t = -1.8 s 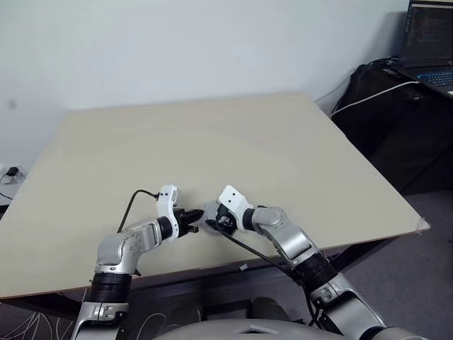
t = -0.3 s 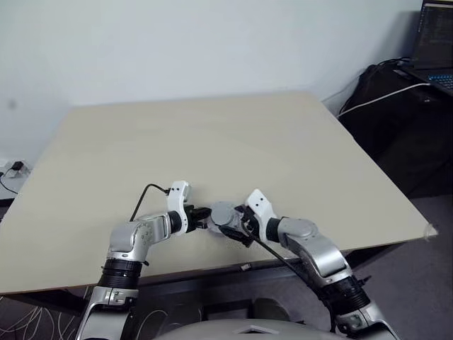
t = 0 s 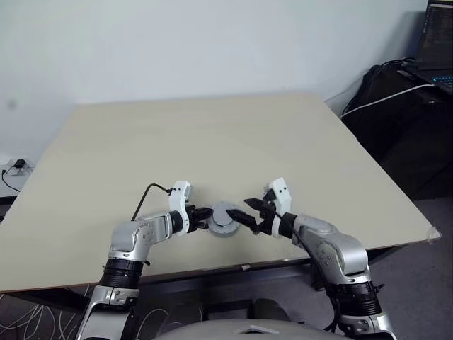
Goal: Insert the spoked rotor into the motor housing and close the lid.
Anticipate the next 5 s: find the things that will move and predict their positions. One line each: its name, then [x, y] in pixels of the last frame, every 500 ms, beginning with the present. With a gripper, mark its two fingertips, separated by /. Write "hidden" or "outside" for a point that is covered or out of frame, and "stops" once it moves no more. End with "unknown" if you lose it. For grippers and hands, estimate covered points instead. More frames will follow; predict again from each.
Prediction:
left gripper: [214, 211]/[212, 226] [214, 211]/[213, 226] [214, 211]/[213, 226] [214, 211]/[213, 226] [211, 211]/[210, 226] [206, 212]/[206, 227] [205, 212]/[205, 228] [206, 212]/[205, 228] [206, 212]/[205, 228] [202, 212]/[201, 226] [197, 212]/[197, 223]
right gripper: [226, 210]/[243, 200] [222, 208]/[226, 210] [233, 203]/[237, 208] [231, 212]/[236, 217] [226, 211]/[232, 219] [221, 206]/[228, 217] [218, 209]/[225, 220] [218, 214]/[225, 223] [219, 219]/[225, 227] [220, 216]/[226, 225] [221, 212]/[227, 221]

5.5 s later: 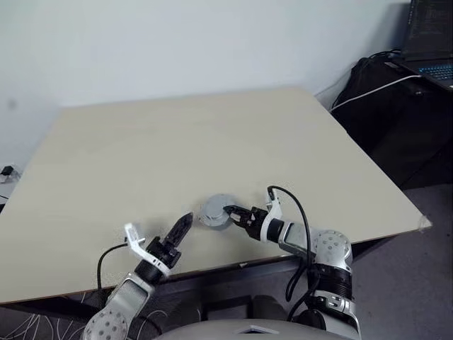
grey round lid: [218, 210] [203, 193] [198, 193] [190, 208] [187, 220] [187, 218] [181, 220] [172, 203] [163, 185] [163, 181] [160, 184]
grey round motor housing: [218, 213] [203, 197] [198, 196] [190, 212] [187, 224] [187, 222] [181, 223] [172, 205] [163, 188] [163, 184] [160, 188]
left gripper: [192, 212]/[192, 220] [184, 214]/[185, 226] [182, 211]/[185, 223] [181, 208]/[185, 223] [183, 210]/[186, 225] [184, 209]/[186, 225] [177, 212]/[180, 226] [168, 195]/[170, 207] [160, 178]/[161, 189] stops
right gripper: [223, 208]/[228, 218] [211, 192]/[215, 203] [206, 191]/[211, 202] [198, 205]/[204, 216] [195, 216]/[202, 227] [195, 214]/[202, 225] [217, 193]/[222, 202] [218, 201]/[231, 196] [219, 209]/[240, 191] [218, 212]/[241, 191] [217, 213]/[240, 193]

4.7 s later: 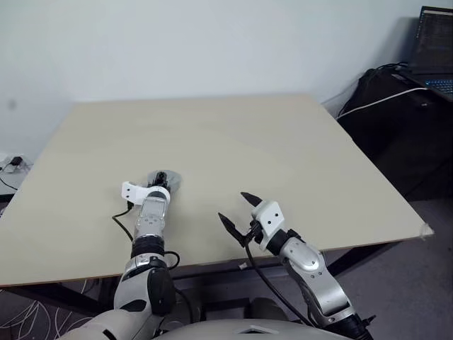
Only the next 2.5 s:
grey round lid: [163, 181] [157, 187] [157, 187] [162, 186] stops
grey round motor housing: [164, 183] [158, 191] [158, 192] [162, 190] stops
left gripper: [161, 171]/[163, 183] [157, 176]/[158, 189] [144, 200]/[150, 207] [139, 217]/[166, 208] [148, 213]/[178, 215] [151, 213]/[181, 215]
right gripper: [218, 212]/[241, 192] [217, 214]/[239, 193] [219, 216]/[240, 196] [226, 212]/[250, 196] [246, 205]/[273, 195] [249, 207]/[276, 198]

